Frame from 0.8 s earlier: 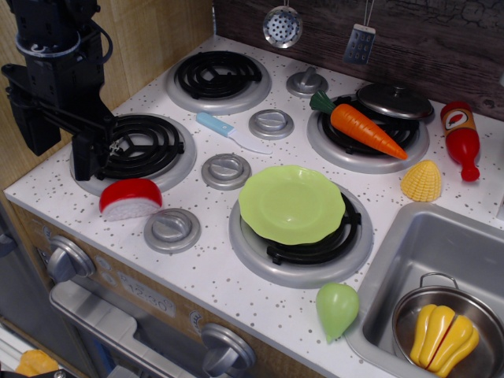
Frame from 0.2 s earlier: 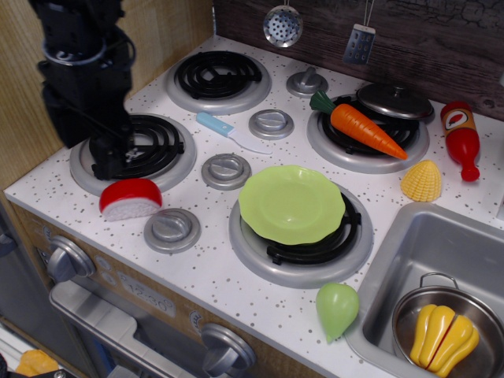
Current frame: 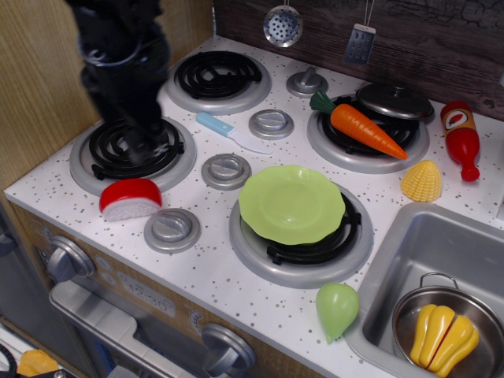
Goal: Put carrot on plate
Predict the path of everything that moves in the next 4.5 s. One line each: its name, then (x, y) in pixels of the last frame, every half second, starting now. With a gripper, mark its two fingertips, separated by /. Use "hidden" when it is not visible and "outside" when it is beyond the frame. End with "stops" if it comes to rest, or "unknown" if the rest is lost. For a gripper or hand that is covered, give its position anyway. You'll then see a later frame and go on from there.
orange toy carrot: (359, 126) (359, 126) (359, 126) (359, 126) (359, 126) (359, 126) (360, 131) (351, 134) (308, 145) (293, 176)
black robot gripper: (110, 128)/(142, 162) (227, 103)/(227, 137) (304, 92)/(280, 126) (343, 99)/(314, 130) (368, 98)/(339, 129) (369, 94)/(347, 127) (358, 125)/(343, 158) (347, 137)/(339, 157) (311, 151)/(304, 172) (299, 185)/(294, 206)

